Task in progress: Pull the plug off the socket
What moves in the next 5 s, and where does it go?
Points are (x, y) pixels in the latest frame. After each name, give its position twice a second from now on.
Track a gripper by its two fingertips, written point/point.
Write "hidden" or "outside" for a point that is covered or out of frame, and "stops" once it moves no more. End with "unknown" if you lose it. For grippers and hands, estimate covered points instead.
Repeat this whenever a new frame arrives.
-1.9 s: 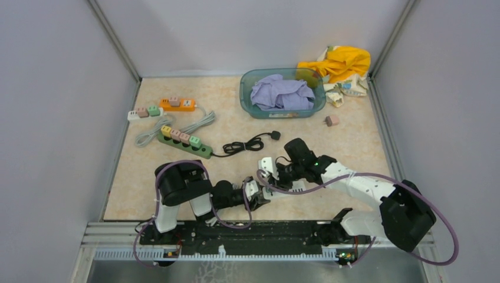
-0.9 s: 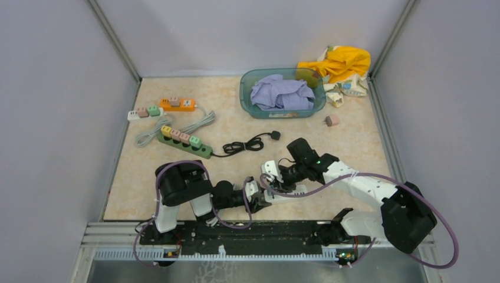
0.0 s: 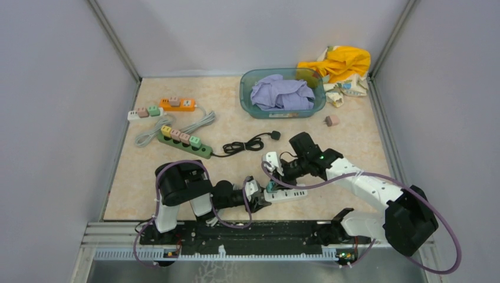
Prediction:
teal plug adapter: (270, 187) (275, 184) (286, 162) (302, 150) (315, 140) (321, 135) (330, 132) (334, 132) (334, 132) (334, 132) hidden
robot's left gripper: (267, 192)/(270, 203) (267, 192)/(270, 203) (267, 191)/(270, 202) (266, 178)/(275, 197) (262, 175)/(272, 194) (256, 175)/(266, 194) (252, 175)/(263, 194) (247, 177)/(258, 195) (245, 174)/(257, 191) (239, 174)/(254, 189) (234, 173)/(250, 186)
robot's right gripper: (271, 188)/(270, 182) (276, 185)/(276, 180) (286, 162)/(287, 157) (307, 139)/(311, 136) (313, 129)/(317, 128) (316, 125)/(320, 126) (332, 129)/(334, 132) (332, 126)/(340, 133) (337, 119)/(348, 124) (329, 114)/(340, 112) (291, 145)/(296, 132)

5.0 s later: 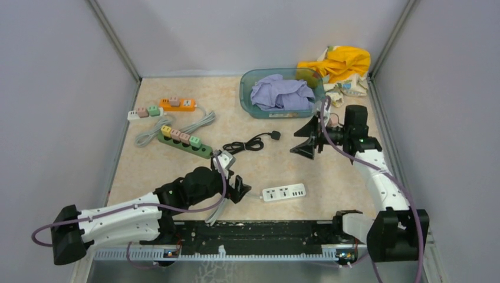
white power strip: (284, 192) (284, 192) (284, 192) (284, 192) (284, 192) (284, 192) (284, 191) (288, 185) (303, 171) (327, 158) (346, 144)
robot's left gripper: (234, 173)/(250, 186) (232, 174)/(249, 185) (219, 142)/(235, 152) (207, 136)/(226, 150) (195, 136)/(216, 147) stops
robot's right gripper: (290, 149)/(293, 134) (282, 175)/(281, 154) (276, 187)/(272, 166) (276, 196)/(270, 173) (272, 204)/(264, 181) (267, 205)/(261, 182) (269, 204)/(265, 187) (270, 197)/(268, 186) (284, 173)/(286, 161) (310, 152)/(316, 143) (334, 133)/(343, 125)

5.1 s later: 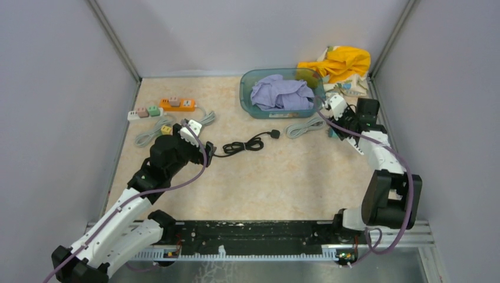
robot's left gripper: (194, 135)/(215, 147) (194, 135)/(215, 147) (194, 135)/(215, 147) (195, 135)/(215, 147) (195, 136)/(216, 147) (196, 137)/(216, 149) (196, 139)/(216, 150) (200, 137)/(220, 147) (204, 147)/(222, 145) (185, 151)/(205, 141) (187, 147)/(206, 136)
robot's right gripper: (336, 129)/(344, 122) (340, 128)/(348, 122) (335, 128)/(348, 120) (329, 116)/(343, 107) (310, 115)/(318, 104) (303, 131)/(309, 119) (301, 132)/(307, 119) stops

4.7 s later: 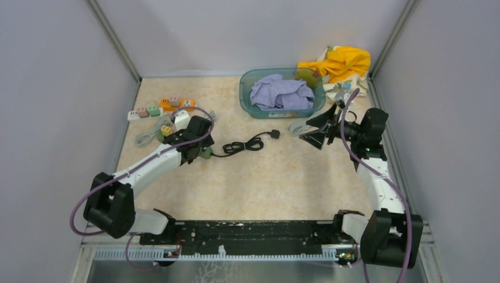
green power strip with coloured plugs: (184, 142) (184, 142) (185, 142) (186, 146) (189, 154) (202, 159) (222, 164) (236, 166) (248, 167) (262, 167) (269, 167)
robot's left gripper: (185, 149)/(204, 139) (186, 151)/(204, 141) (189, 154)/(204, 144) (193, 153)/(200, 148) (194, 165)/(203, 159) (202, 171)/(212, 167) (213, 175)/(224, 177) (225, 175)/(234, 181) (235, 176)/(242, 183) (249, 170)/(255, 179) (259, 166)/(266, 182)

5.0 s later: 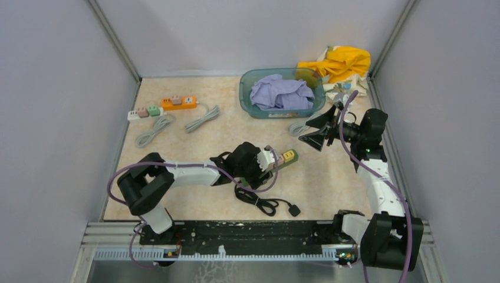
robot's left gripper: (259, 166)/(266, 182) (258, 155)/(268, 174) (259, 158)/(271, 175) (263, 161)/(273, 175) (263, 165)/(268, 173) (261, 171)/(262, 181) (257, 170)/(260, 188) (254, 157)/(261, 179) (232, 128)/(245, 146) (212, 135)/(228, 148) (210, 136)/(226, 149)
robot's right gripper: (299, 136)/(305, 123) (299, 136)/(306, 123) (299, 137)/(306, 123) (299, 137)/(306, 123) (299, 137)/(306, 123) (299, 137)/(306, 123) (299, 141)/(305, 125) (298, 148)/(304, 128) (295, 154)/(299, 130) (287, 162)/(288, 141) (283, 174)/(282, 155)

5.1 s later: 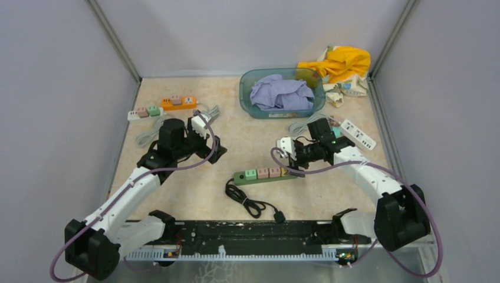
robot's left gripper: (210, 136)/(226, 149) (210, 137)/(226, 150) (210, 137)/(226, 150) (220, 140)/(232, 154) (242, 163)/(250, 183) (241, 162)/(251, 182) (245, 163)/(253, 183) (252, 162)/(258, 182) (254, 169)/(258, 186) (256, 172)/(259, 186) (256, 173)/(258, 184)
robot's right gripper: (284, 173)/(282, 156) (286, 178)/(283, 166) (285, 174)/(283, 168) stops

